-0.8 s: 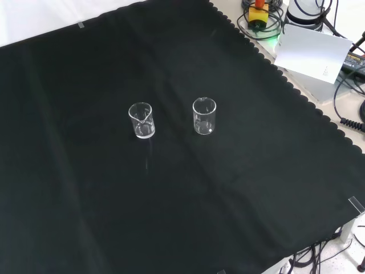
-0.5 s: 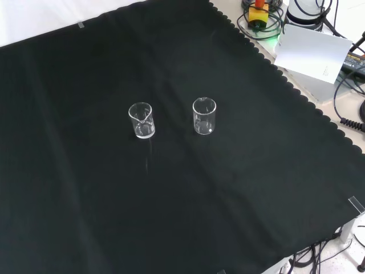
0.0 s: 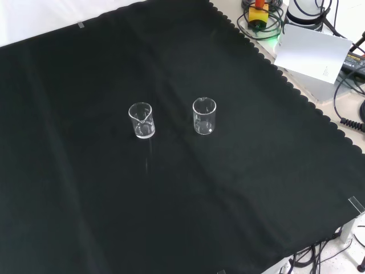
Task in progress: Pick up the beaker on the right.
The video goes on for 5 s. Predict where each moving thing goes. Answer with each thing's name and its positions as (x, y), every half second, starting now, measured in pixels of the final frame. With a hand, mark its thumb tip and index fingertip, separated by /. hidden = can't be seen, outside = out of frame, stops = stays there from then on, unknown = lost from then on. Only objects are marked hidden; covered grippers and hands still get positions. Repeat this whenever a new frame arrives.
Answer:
robot hand: outside outside outside outside (160, 55)/(116, 47) (160, 71)/(115, 66) (159, 84)/(117, 84) (158, 91)/(116, 91) (158, 98)/(114, 98) (158, 104)/(115, 106) (158, 111)/(116, 113)

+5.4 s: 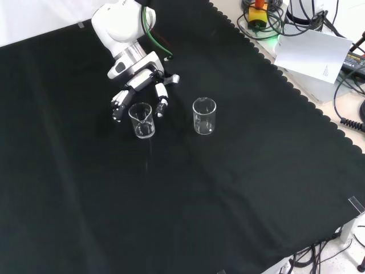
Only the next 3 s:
clear glass beaker: (143, 120) (143, 120) (143, 120) (142, 117) (140, 112) (138, 107) (138, 94)
robot hand: (159, 116)/(116, 119) (158, 119)/(116, 123) (157, 122)/(117, 126) (156, 121)/(119, 123) (154, 116)/(120, 117) (153, 112)/(121, 110) (154, 101)/(122, 98)

